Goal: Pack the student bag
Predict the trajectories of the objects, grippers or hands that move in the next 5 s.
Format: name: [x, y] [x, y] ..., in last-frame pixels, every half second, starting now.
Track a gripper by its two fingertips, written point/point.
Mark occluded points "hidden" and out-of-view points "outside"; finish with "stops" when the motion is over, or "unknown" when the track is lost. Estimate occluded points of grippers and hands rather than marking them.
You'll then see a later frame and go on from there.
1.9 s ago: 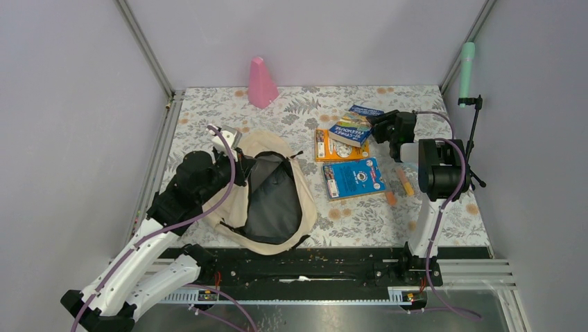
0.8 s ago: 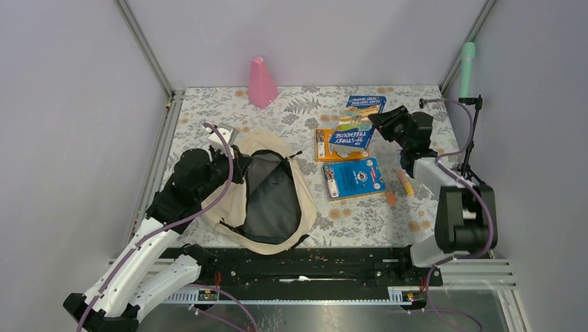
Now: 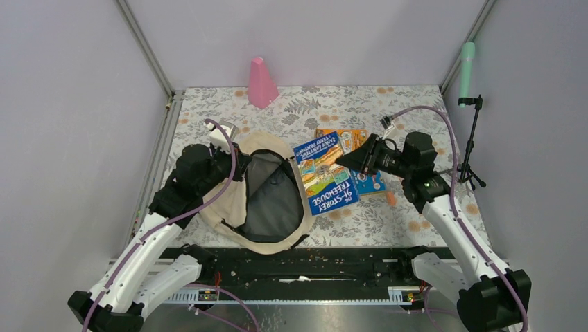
dark blue Treehouse book: [326, 173] [297, 197] [298, 215] [284, 202] [268, 193] [268, 196] [262, 192] [263, 191] [266, 191] stops
robot's left gripper: [251, 156]/[252, 156] [251, 156]/[252, 156] [251, 156]/[251, 156] [254, 158]/[254, 158] [259, 159]/[259, 159] stops
robot's right gripper: [336, 160]/[338, 162] [302, 181]/[303, 182] [301, 199]/[306, 200] [288, 186]/[293, 188] [267, 180]/[272, 182] [273, 182]/[278, 184] [260, 178]/[265, 179] [266, 177]/[272, 177] [267, 177]/[285, 174] [281, 174]/[303, 166] [342, 172]/[364, 174]

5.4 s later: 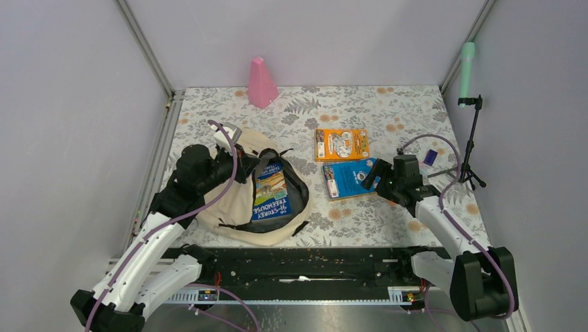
light blue book: [354, 179] [354, 179] [353, 179] [349, 177] [345, 177] [345, 177] [336, 176] [327, 177] [321, 180] [316, 182] [312, 183]
robot's right gripper: [362, 183]/[381, 192] [368, 188]/[387, 200] [372, 182]/[391, 195] [363, 179]/[380, 187] [357, 179]/[375, 186] [361, 167]/[378, 176] [351, 162]/[363, 171] [346, 162]/[354, 168] [343, 166]/[348, 170] [334, 174]/[341, 178] [329, 172]/[341, 178]

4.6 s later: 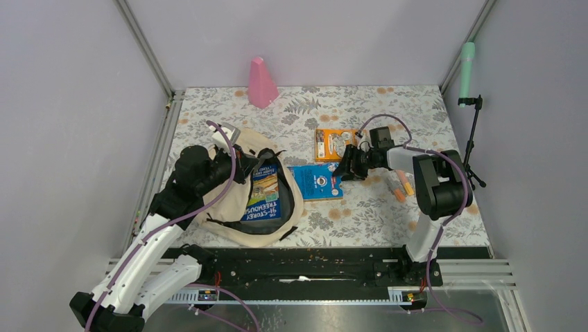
beige backpack: [246, 190] [244, 190] [229, 188] [226, 188] [225, 188] [224, 188] [223, 188] [225, 188] [230, 187] [235, 187] [240, 187]
dark blue Treehouse book: [262, 193] [260, 193] [247, 193] [241, 193] [239, 194] [238, 195] [237, 195] [239, 194] [244, 192] [250, 190] [257, 188]
light blue book: [314, 183] [311, 183] [296, 183] [290, 185] [285, 186] [280, 186] [277, 187] [278, 184] [295, 175] [326, 165] [319, 167]
robot's left gripper: [259, 159]/[260, 159] [259, 159]/[260, 159] [259, 159]/[259, 159] [259, 159]/[259, 159] [259, 159]/[259, 159] [259, 159]/[260, 159] [259, 159]/[260, 159] [260, 159]/[260, 159] [260, 158]/[261, 159] [269, 147]/[269, 147] [270, 143]/[270, 144]
robot's right gripper: [333, 175]/[341, 179] [324, 173]/[335, 178] [316, 171]/[321, 176] [310, 179]/[316, 183] [308, 178]/[310, 179] [302, 180]/[304, 180] [295, 180]/[300, 182] [294, 179]/[295, 179] [318, 166]/[319, 166] [351, 164]/[352, 164] [353, 163]/[354, 164]

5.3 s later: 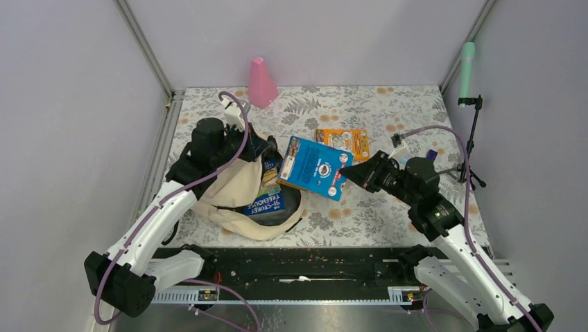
light blue book: [315, 168] [300, 179] [285, 188] [280, 190] [273, 190] [266, 191] [261, 191] stops
robot's right gripper: [342, 170]/[343, 170] [325, 178]/[326, 178] [305, 191]/[306, 191] [299, 188]/[300, 188] [280, 188]/[282, 188] [277, 190]/[279, 190] [264, 188]/[266, 188] [258, 186]/[269, 186] [259, 192]/[278, 188] [268, 188]/[288, 181] [319, 162]/[339, 161]

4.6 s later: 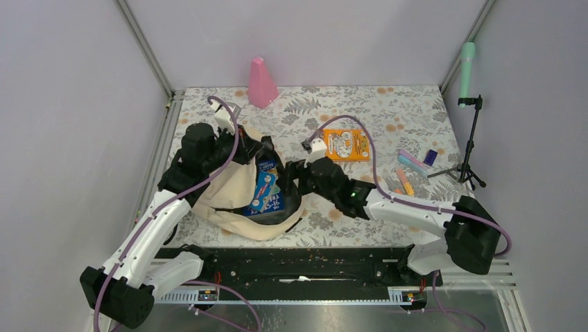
orange book: [342, 145] [342, 145] [342, 145] [340, 145] [334, 144] [329, 144] [329, 144] [329, 144] [324, 143] [325, 148] [332, 157]
robot's right gripper: [277, 181]/[297, 175] [330, 156]/[350, 158] [358, 143]/[375, 151] [359, 145]/[373, 154] [345, 154]/[358, 159] [336, 161]/[352, 166] [347, 146]/[362, 155] [345, 139]/[357, 150] [348, 143]/[349, 143] [352, 155]/[352, 155] [355, 162]/[355, 162]

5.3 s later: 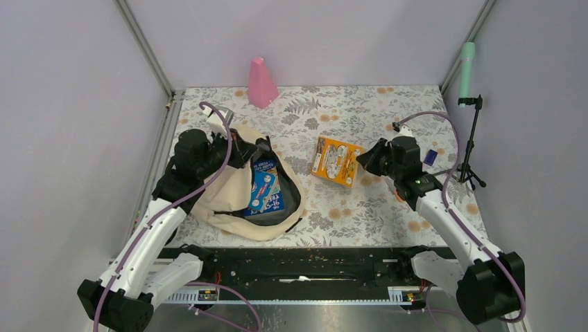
orange book: [337, 162] [335, 170] [333, 180] [332, 183] [332, 183] [332, 183] [335, 181] [341, 175] [330, 153] [323, 144] [318, 139]
robot's left gripper: [257, 146]/[258, 146] [267, 140]/[284, 151] [309, 158]/[324, 163] [304, 156]/[320, 156] [313, 159]/[318, 159] [317, 159]/[321, 159] [320, 161]/[322, 161] [332, 154]/[333, 155] [317, 128]/[319, 129] [292, 142]/[294, 141] [294, 130]/[294, 129]
robot's right gripper: [359, 158]/[359, 158] [356, 163]/[356, 163] [355, 179]/[355, 179] [355, 182]/[355, 182] [354, 183]/[354, 183] [355, 185]/[355, 185] [355, 186]/[355, 186] [359, 174]/[376, 179] [370, 158]/[393, 161] [343, 167]/[350, 177] [325, 166]/[332, 179]

